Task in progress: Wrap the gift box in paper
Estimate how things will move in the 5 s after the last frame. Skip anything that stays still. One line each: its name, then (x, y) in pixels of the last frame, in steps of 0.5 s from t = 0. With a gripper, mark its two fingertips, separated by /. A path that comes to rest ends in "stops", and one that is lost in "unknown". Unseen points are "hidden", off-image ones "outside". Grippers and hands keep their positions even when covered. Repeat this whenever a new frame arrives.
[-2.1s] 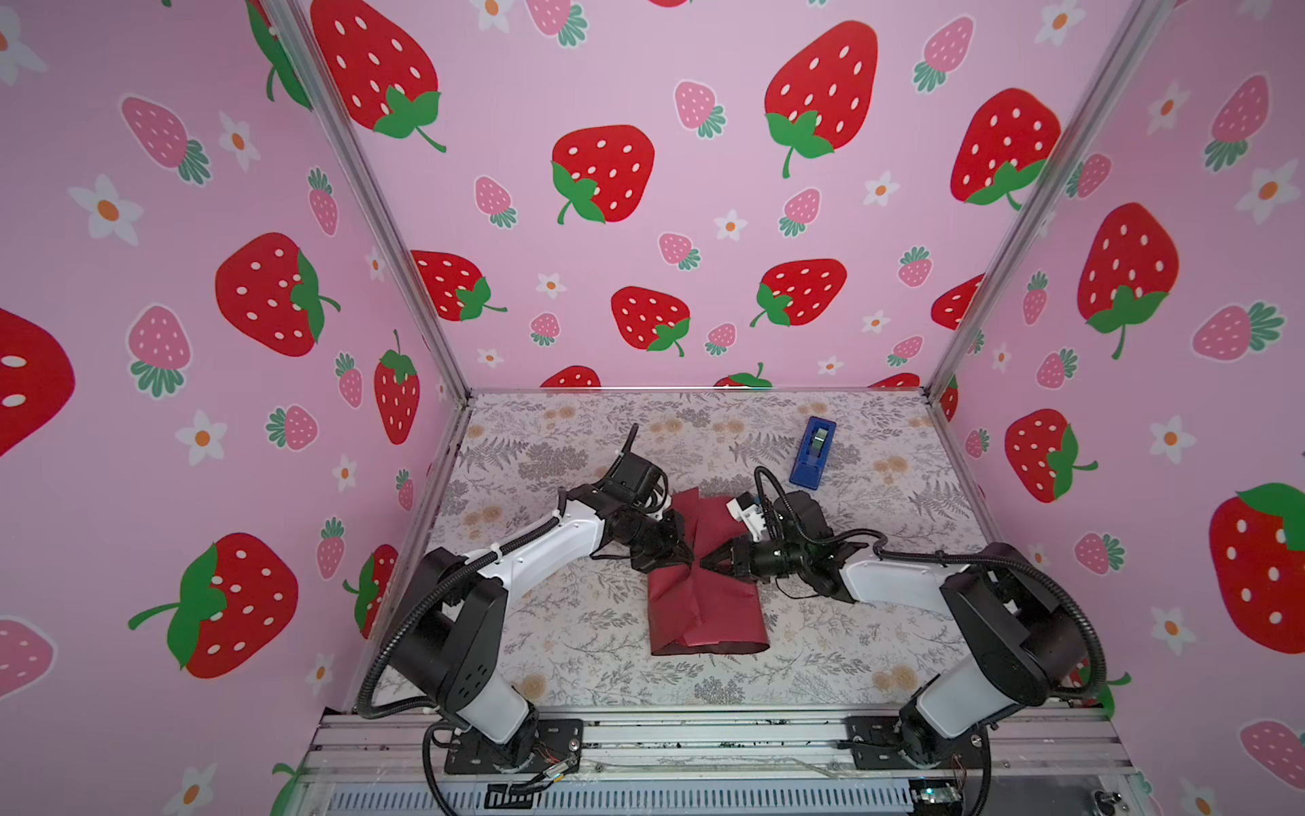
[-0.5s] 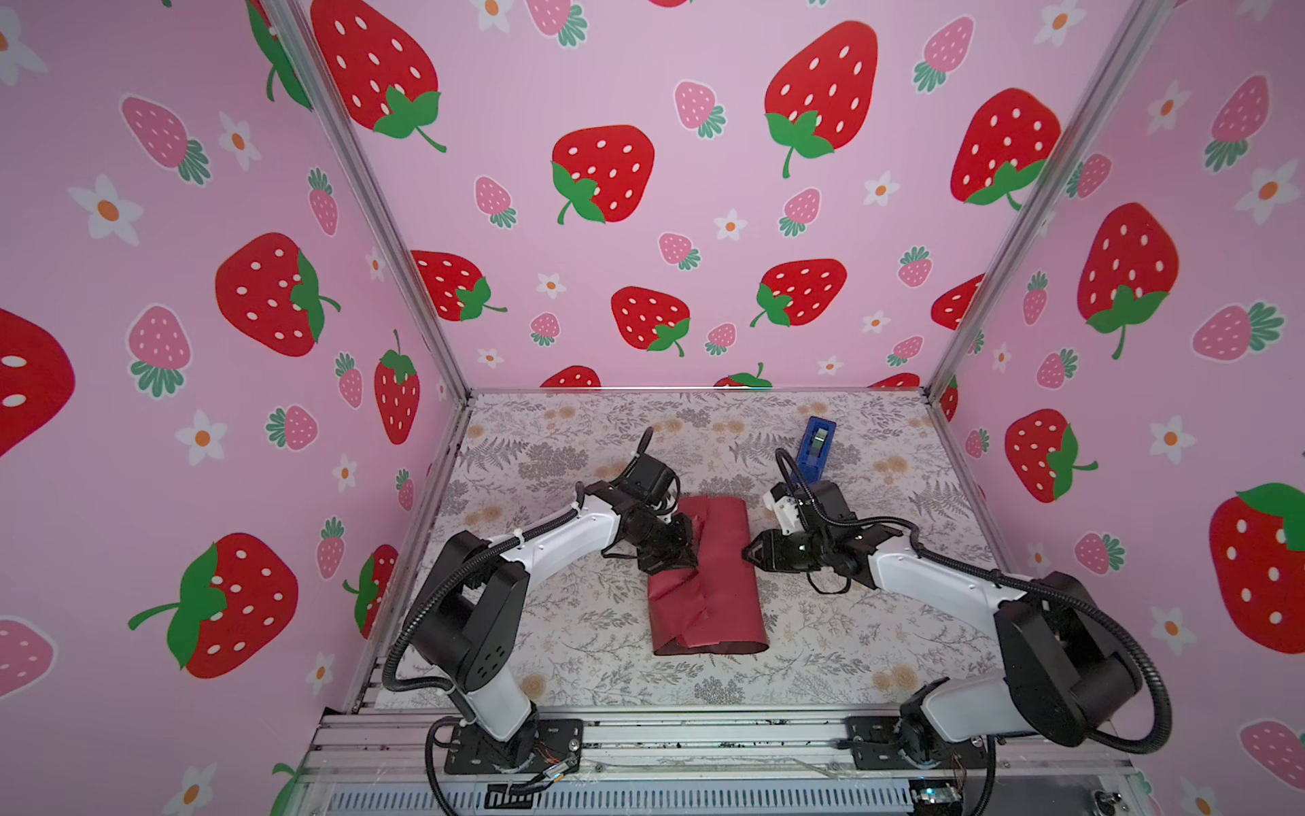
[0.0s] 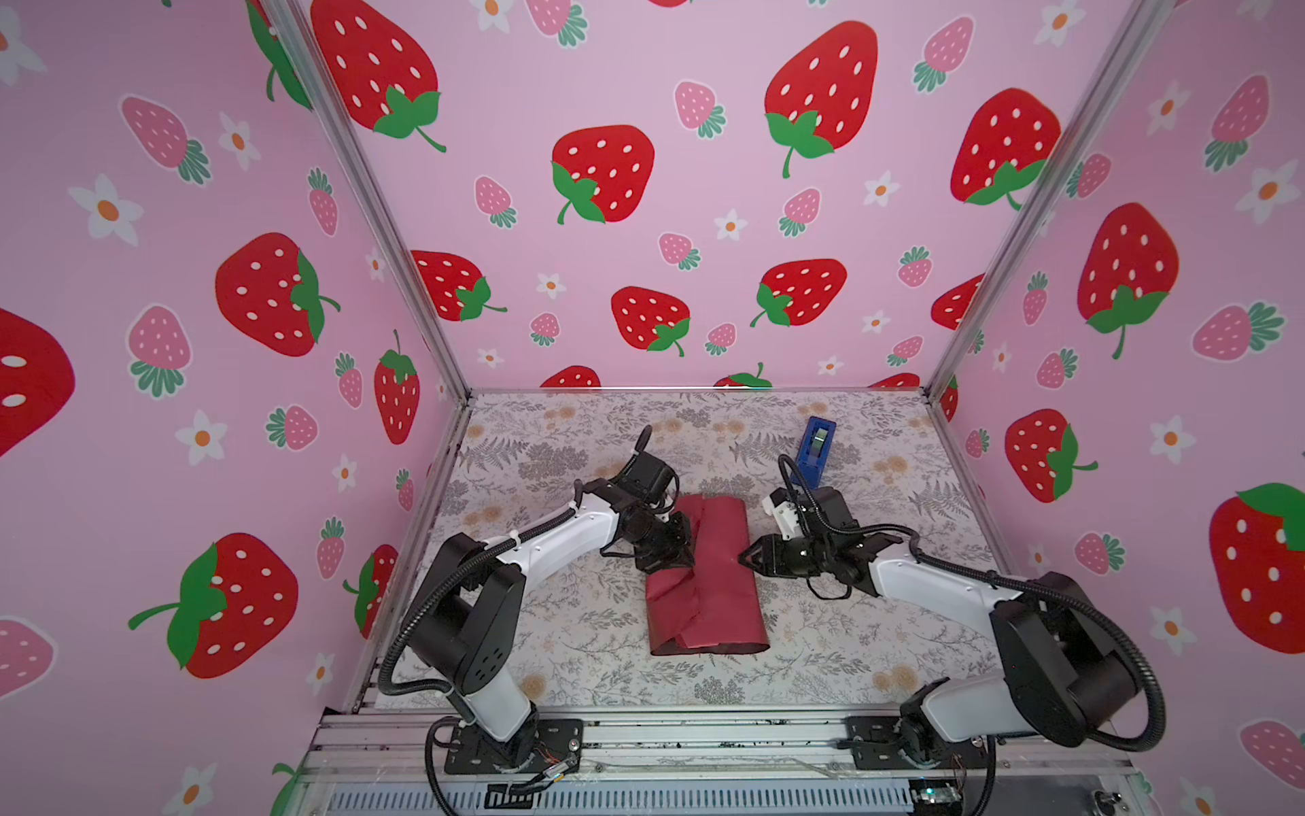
robot's left gripper: (694, 562)/(694, 562) (711, 551)/(711, 551) (729, 551)/(729, 550) (732, 552)/(733, 552) (733, 560)/(733, 559) (736, 562)/(736, 561) (732, 565)/(733, 565) stops
robot's right gripper: (740, 560)/(751, 561) (739, 560)/(749, 562) (737, 560)/(747, 562) (733, 562)/(744, 563) (734, 561)/(744, 563) (748, 550)/(759, 553) (747, 586)/(755, 589) (744, 580)/(754, 584) (733, 576)/(742, 580) stops

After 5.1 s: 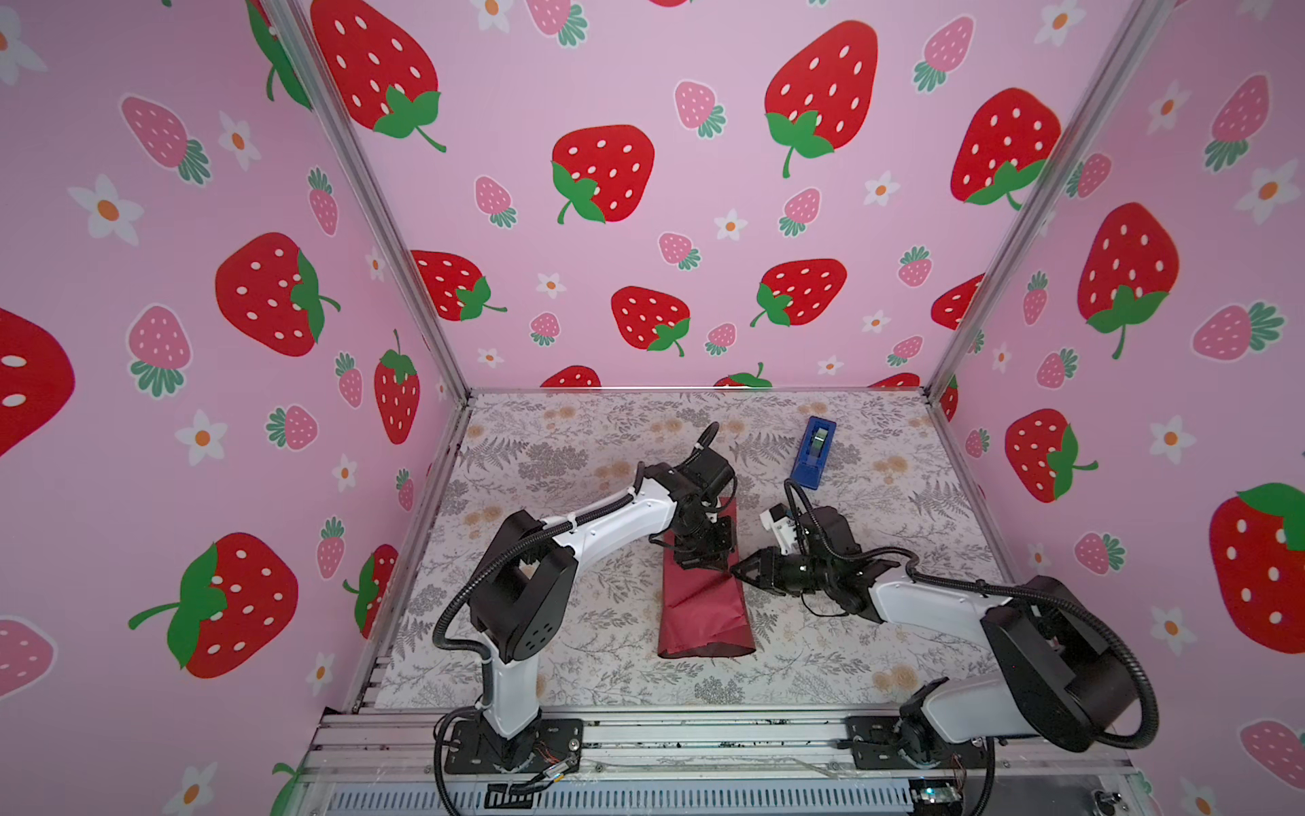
robot's left gripper: (728, 569)/(729, 568) (730, 568)/(730, 568) (731, 569)/(735, 568) (736, 570)/(745, 567) (739, 576)/(747, 573) (735, 577)/(741, 574) (723, 576)/(731, 573) (654, 566)/(674, 561) (663, 571)/(681, 567) (658, 557)/(675, 554) (674, 559)/(687, 557)
robot's right gripper: (731, 572)/(738, 575) (731, 572)/(738, 575) (733, 572)/(740, 575) (740, 571)/(747, 574) (756, 551)/(768, 555) (735, 560)/(747, 565) (732, 561)/(738, 563) (732, 561)/(737, 563) (729, 576)/(735, 579) (721, 589)/(726, 593) (721, 588)/(726, 592)

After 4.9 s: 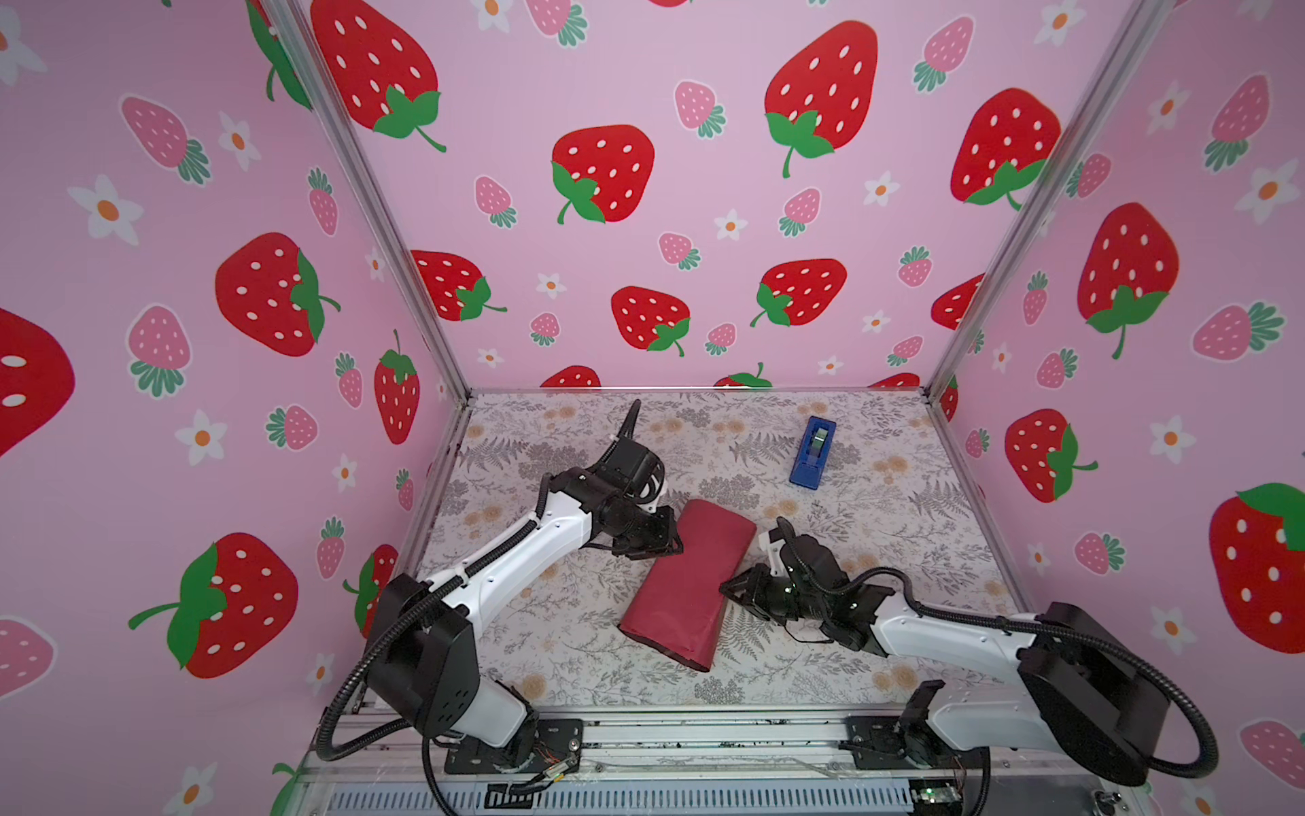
robot's left gripper: (667, 551)/(682, 549) (690, 581)/(701, 579) (696, 582)/(706, 579) (699, 581)/(708, 579) (686, 581)/(698, 578) stops
robot's right gripper: (721, 588)/(726, 592) (721, 588)/(728, 593) (715, 571)/(728, 580) (717, 579)/(727, 584) (717, 575)/(722, 578) (716, 576)/(722, 579) (753, 509)/(764, 515) (817, 470)/(825, 478) (816, 447)/(821, 454) (809, 450)/(811, 454) (810, 451)/(810, 451)

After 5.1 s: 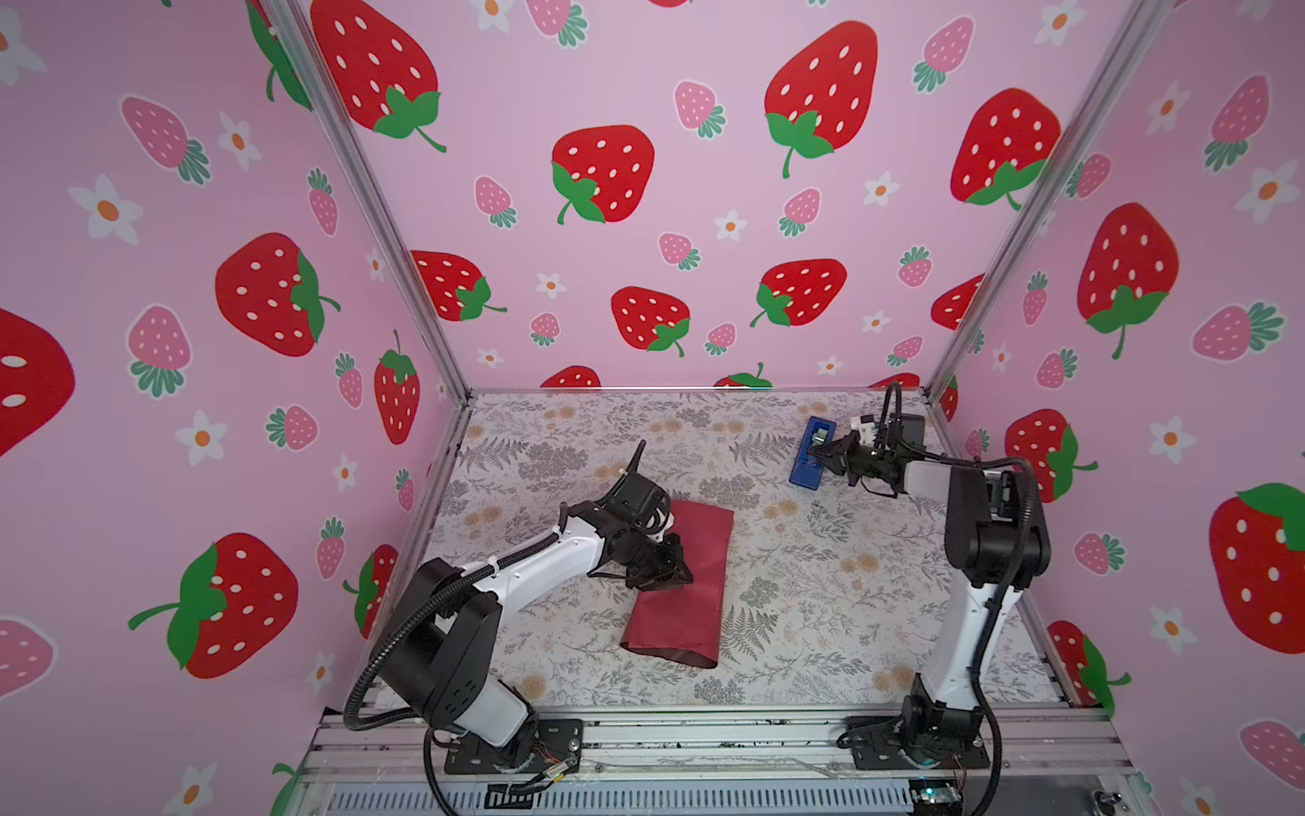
robot's left gripper: (683, 584)/(692, 581) (683, 584)/(692, 581) (683, 584)/(692, 581) (683, 584)/(692, 581) (683, 584)/(692, 581) (683, 584)/(692, 581) (683, 584)/(692, 581) (683, 584)/(692, 581) (684, 581)/(690, 579) (701, 560)/(702, 560) (706, 565)/(706, 565)
robot's right gripper: (811, 449)/(811, 449) (811, 466)/(811, 466) (797, 493)/(797, 493) (802, 509)/(802, 509) (797, 496)/(797, 496) (711, 549)/(711, 549) (709, 585)/(709, 585) stops

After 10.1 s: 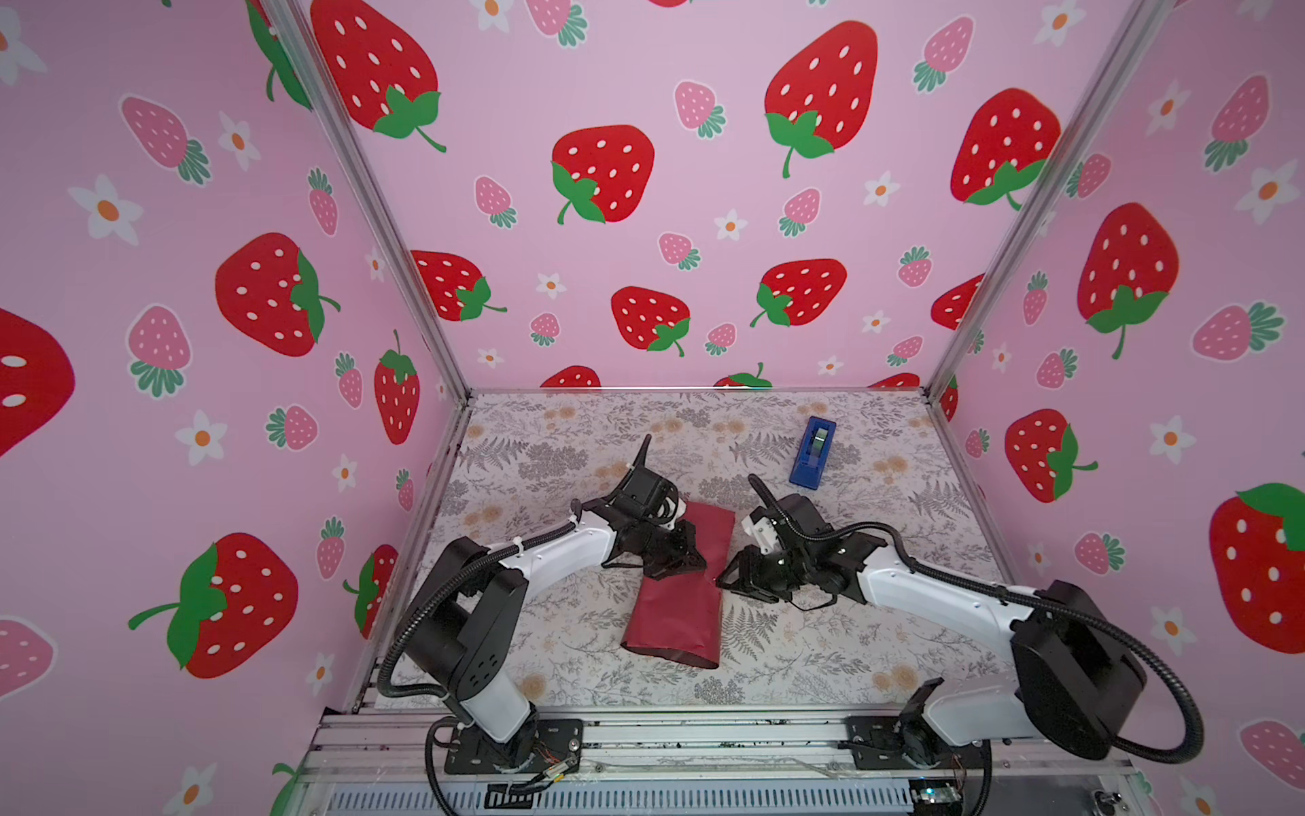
red wrapping paper around a gift box: (681, 583) (679, 583) (677, 583) (676, 583) (674, 581) (670, 583) (671, 583) (675, 583) (705, 569) (710, 565) (701, 543)
robot's left gripper: (703, 568)/(704, 568) (701, 568)/(701, 568) (699, 568)/(700, 567) (699, 568)/(700, 568) (697, 566)/(698, 566) (691, 568)/(696, 566) (644, 541)/(669, 532) (641, 570)/(665, 560) (661, 570)/(684, 559) (669, 545)/(692, 535) (665, 518)/(690, 511)
robot's right gripper: (717, 584)/(730, 589) (711, 592)/(715, 593) (713, 591)/(713, 591) (705, 597)/(717, 602) (705, 599)/(705, 599) (705, 589)/(719, 594) (699, 574)/(719, 580) (703, 563)/(722, 572) (714, 522)/(729, 529) (724, 550)/(741, 557) (716, 527)/(740, 533)

